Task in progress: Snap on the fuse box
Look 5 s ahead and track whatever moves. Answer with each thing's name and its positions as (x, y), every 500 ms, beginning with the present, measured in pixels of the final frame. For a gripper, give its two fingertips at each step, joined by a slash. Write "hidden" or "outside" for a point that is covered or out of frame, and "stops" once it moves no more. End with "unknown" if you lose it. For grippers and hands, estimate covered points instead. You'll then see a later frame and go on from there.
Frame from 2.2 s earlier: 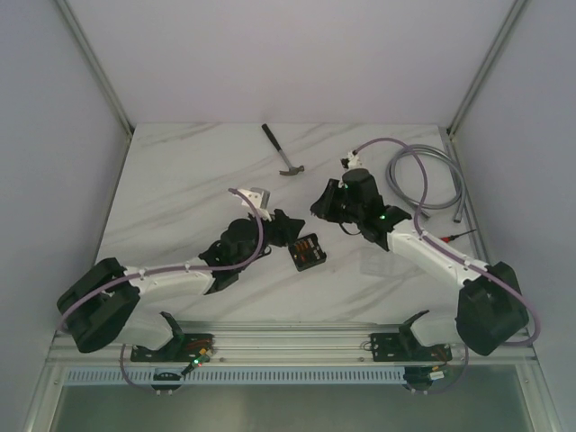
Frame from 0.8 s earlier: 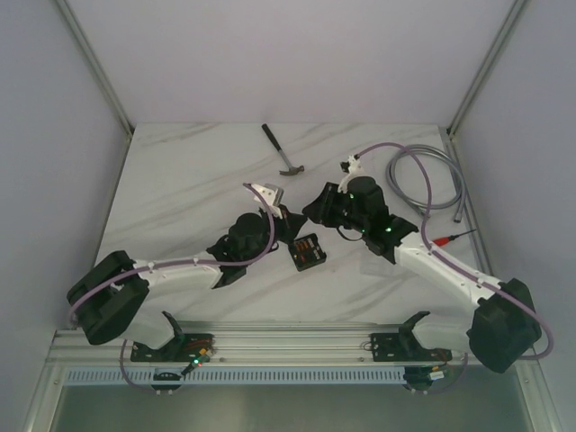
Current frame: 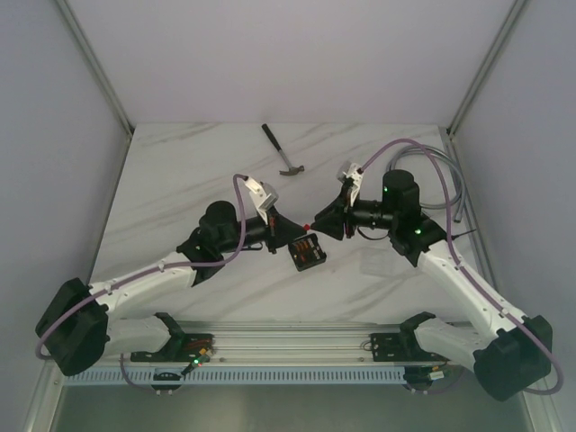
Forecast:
robot's left gripper: (306, 230)/(306, 230) (309, 236)/(309, 236) (311, 240)/(311, 240) (311, 241)/(311, 241) (288, 218)/(296, 225) (240, 218)/(265, 220) (222, 221)/(250, 218) stops
robot's right gripper: (311, 226)/(314, 217) (311, 235)/(312, 228) (311, 236)/(311, 233) (311, 237)/(311, 235) (313, 228)/(313, 227) (314, 227)/(315, 227) (307, 249)/(308, 248) (307, 254)/(309, 254) stops

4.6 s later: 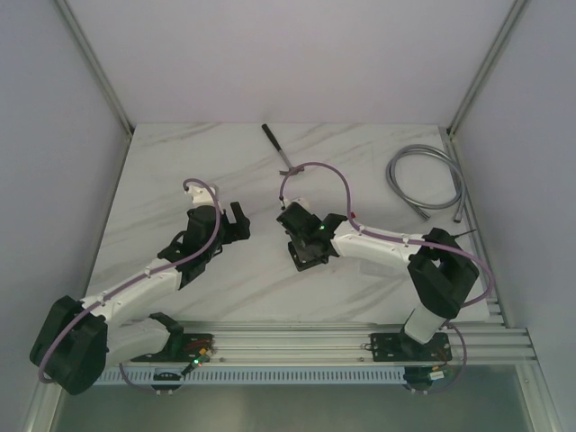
robot's right gripper: (306, 254)/(307, 253) (308, 254)/(309, 253) (307, 254)/(309, 253) (305, 254)/(306, 253) (305, 255)/(306, 254) (304, 256)/(305, 255) (305, 258)/(307, 257) (305, 257)/(307, 257) (306, 257)/(307, 257) (301, 251)/(310, 248) (330, 223)/(344, 222)

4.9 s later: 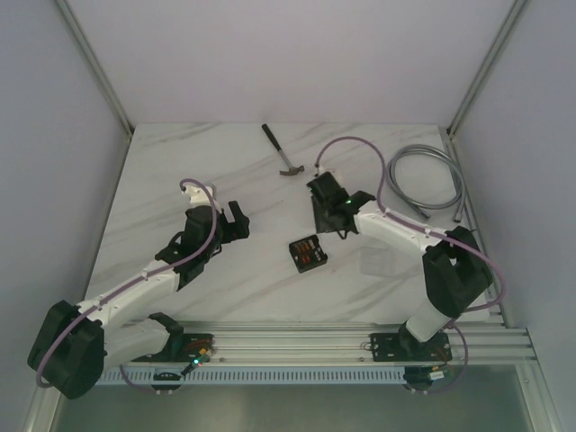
small red fuse: hidden hidden hidden hidden hidden (352, 216) (351, 218) (349, 220) (347, 230) stops
robot's left gripper: (219, 223)/(247, 219) (219, 223)/(247, 219) (219, 224)/(247, 219) (219, 224)/(246, 219) (219, 224)/(246, 219) (219, 224)/(246, 219) (220, 225)/(248, 220) (226, 227)/(253, 224) (228, 228)/(255, 226) stops
robot's right gripper: (321, 227)/(335, 225) (348, 220)/(360, 220) (346, 210)/(359, 211) (352, 217)/(363, 217) (349, 214)/(363, 215) (347, 213)/(358, 214) (349, 213)/(355, 213) (347, 217)/(353, 217) (342, 228)/(351, 228) stops

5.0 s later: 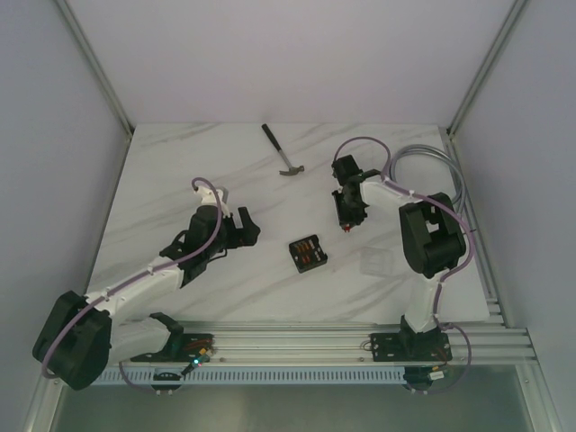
small red fuse: (347, 229) (335, 221) (315, 222) (307, 224) (302, 224) (304, 227) (306, 237) (307, 246) (310, 239) hidden hidden
robot's left gripper: (232, 230)/(258, 228) (260, 228)/(282, 229) (287, 225)/(300, 230) (300, 223)/(307, 226) (304, 223)/(304, 223) (303, 224)/(303, 224) (307, 242)/(307, 242) (309, 250)/(309, 250) (292, 229)/(302, 241) (235, 220)/(264, 220) (231, 228)/(259, 224)
robot's right gripper: (344, 227)/(350, 226) (335, 221)/(341, 221) (314, 217)/(320, 217) (305, 219)/(310, 219) (302, 218)/(307, 219) (308, 217)/(318, 211) (306, 243)/(310, 232) (308, 248)/(309, 245) (309, 239)/(310, 239) (315, 234)/(316, 234) (312, 248)/(312, 248)

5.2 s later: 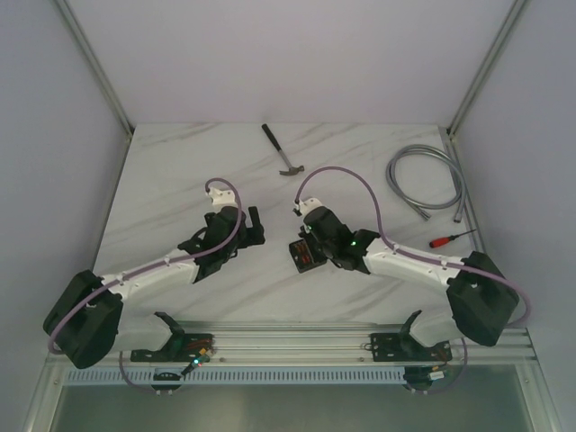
robot's left gripper: (233, 231)/(261, 228) (236, 232)/(264, 229) (237, 232)/(264, 229) (237, 232)/(265, 229) (245, 234)/(271, 231) (267, 243)/(282, 240) (278, 252)/(290, 251) (283, 254)/(292, 252) stops
robot's right gripper: (310, 249)/(310, 248) (312, 253)/(312, 253) (313, 255)/(313, 255) (311, 257)/(313, 256) stops

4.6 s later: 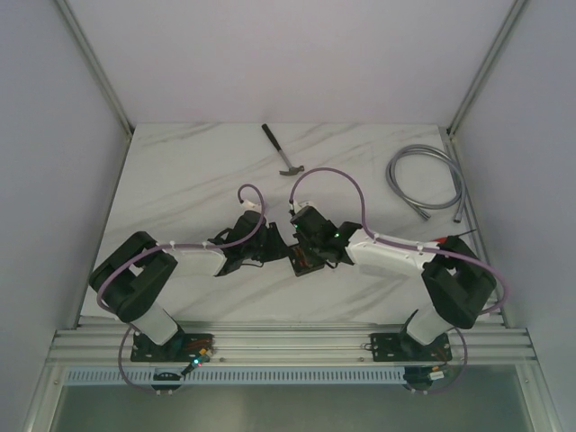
clear plastic cover: (377, 261) (377, 261) (377, 261) (377, 261) (377, 261) (377, 261) (377, 261) (377, 261) (377, 261) (358, 254) (342, 249)
robot's left gripper: (284, 253)/(291, 252) (285, 253)/(291, 252) (285, 254)/(292, 253) (285, 254)/(292, 253) (285, 254)/(292, 253) (285, 254)/(292, 253) (281, 250)/(288, 248) (263, 233)/(281, 230) (239, 231)/(265, 226) (242, 240)/(268, 237) (258, 237)/(284, 239)
robot's right gripper: (310, 259)/(310, 258) (309, 258)/(309, 257) (304, 258)/(309, 256) (308, 261)/(311, 261) (309, 262)/(310, 262) (310, 266)/(310, 265) (305, 259)/(306, 258) (325, 243)/(352, 240) (371, 253)/(402, 260) (352, 254)/(382, 260) (328, 238)/(357, 237)

